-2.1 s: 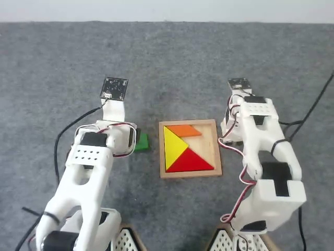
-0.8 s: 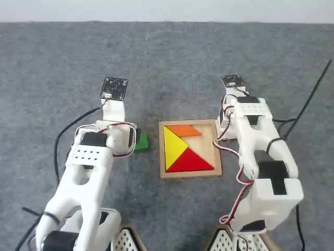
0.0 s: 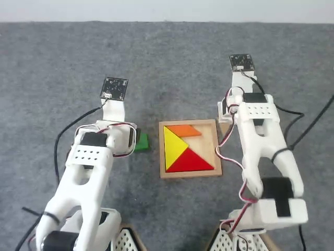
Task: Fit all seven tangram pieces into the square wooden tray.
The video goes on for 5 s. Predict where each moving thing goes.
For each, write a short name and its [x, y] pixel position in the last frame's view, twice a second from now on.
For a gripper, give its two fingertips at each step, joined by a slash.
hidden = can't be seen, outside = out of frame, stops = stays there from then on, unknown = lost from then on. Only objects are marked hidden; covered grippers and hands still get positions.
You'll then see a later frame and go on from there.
small tan triangle: [226, 129] [223, 129] [241, 135] [250, 141] [257, 144] hidden hidden [257, 144] stops
right gripper: [226, 121]/[236, 120] [217, 124]/[226, 122] [237, 134]/[246, 134] [247, 135]/[256, 137] [253, 134]/[263, 137] [247, 138]/[258, 143] [243, 139]/[255, 146] [244, 136]/[257, 145] [244, 138]/[258, 146] [244, 139]/[259, 147] [248, 136]/[260, 147]

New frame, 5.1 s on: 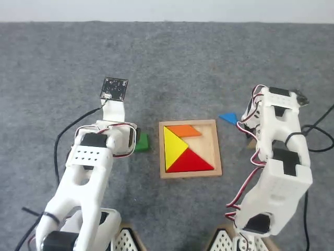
small tan triangle: [257, 144] [255, 137] [253, 131] hidden hidden hidden hidden hidden [192, 140] stops
left gripper: [120, 140]/[133, 141] [120, 140]/[133, 141] [120, 140]/[133, 141] [120, 140]/[133, 141] [120, 142]/[133, 143] [120, 142]/[133, 143] [120, 142]/[133, 143] [123, 142]/[137, 144] [128, 142]/[145, 145] stops
right gripper: [249, 135]/[260, 147] [252, 131]/[259, 142] [239, 127]/[247, 134] [217, 133]/[225, 130] [193, 147]/[202, 138] [187, 147]/[195, 138] [187, 145]/[196, 135] [191, 141]/[202, 132] [201, 134]/[211, 128] [194, 144]/[204, 139] [193, 143]/[201, 138]

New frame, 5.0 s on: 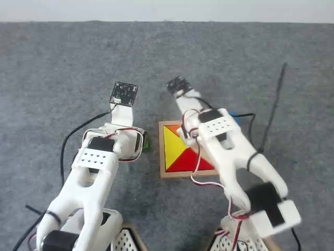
left gripper: [128, 142]/[145, 145] [128, 142]/[145, 145] [128, 142]/[145, 145] [128, 142]/[145, 145] [128, 142]/[145, 145] [120, 139]/[137, 141] [114, 135]/[133, 136] [111, 129]/[130, 131] [115, 127]/[133, 130] [102, 124]/[116, 129] [122, 132]/[137, 144]
right gripper: [192, 143]/[200, 139] [198, 136]/[206, 133] [194, 143]/[201, 140] [189, 140]/[196, 136] [186, 136]/[193, 133] [213, 141]/[220, 139] [223, 146]/[230, 144] [222, 151]/[230, 149] [222, 153]/[229, 151] [222, 153]/[229, 151] [245, 154]/[253, 154]

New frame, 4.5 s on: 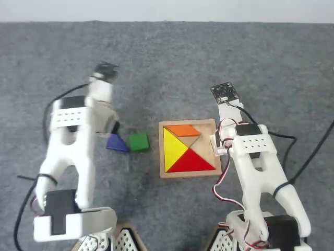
green square: [139, 142] [139, 142] [141, 142] [156, 134] hidden hidden hidden hidden [200, 146] stops
left gripper: [102, 124]/[116, 129] [122, 132]/[137, 144] [131, 136]/[144, 151] [146, 129]/[156, 144] [186, 138]/[197, 153] [199, 142]/[211, 157] [198, 141]/[212, 156] [197, 141]/[211, 154] [195, 140]/[211, 152] [184, 131]/[202, 142] [166, 118]/[185, 125]
right gripper: [222, 153]/[229, 151] [245, 154]/[253, 154] [259, 159]/[267, 160] [263, 160]/[270, 162] [268, 161]/[276, 163] [270, 161]/[277, 163] [270, 161]/[277, 163] [270, 161]/[277, 163] [270, 161]/[277, 163] [268, 161]/[275, 162] [265, 160]/[273, 162]

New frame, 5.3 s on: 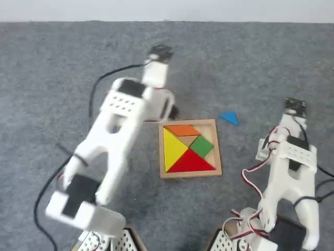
left gripper: [155, 110]/[175, 115] [113, 129]/[134, 129] [82, 132]/[102, 127] [91, 133]/[111, 129] [101, 133]/[121, 129] [104, 133]/[125, 129] stops
right gripper: [264, 159]/[271, 161] [238, 141]/[246, 141] [190, 139]/[197, 135] [214, 123]/[223, 119] [230, 122]/[238, 114] [232, 125]/[239, 113] [235, 125]/[241, 113] [236, 126]/[242, 113] [229, 125]/[234, 113] [230, 124]/[234, 113] [224, 132]/[226, 121]

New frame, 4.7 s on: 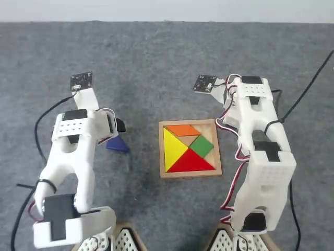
small light blue triangle: hidden hidden [205, 146] [204, 152] [206, 155] [208, 156] [210, 156] stops
right gripper: [231, 123]/[235, 113] [219, 138]/[221, 127] [210, 150]/[209, 140] [209, 157]/[205, 147] [212, 158]/[205, 149] [214, 155]/[208, 146] [217, 145]/[214, 135] [221, 135]/[220, 124] [234, 150]/[241, 143] [222, 159]/[228, 154] [219, 157]/[224, 152]

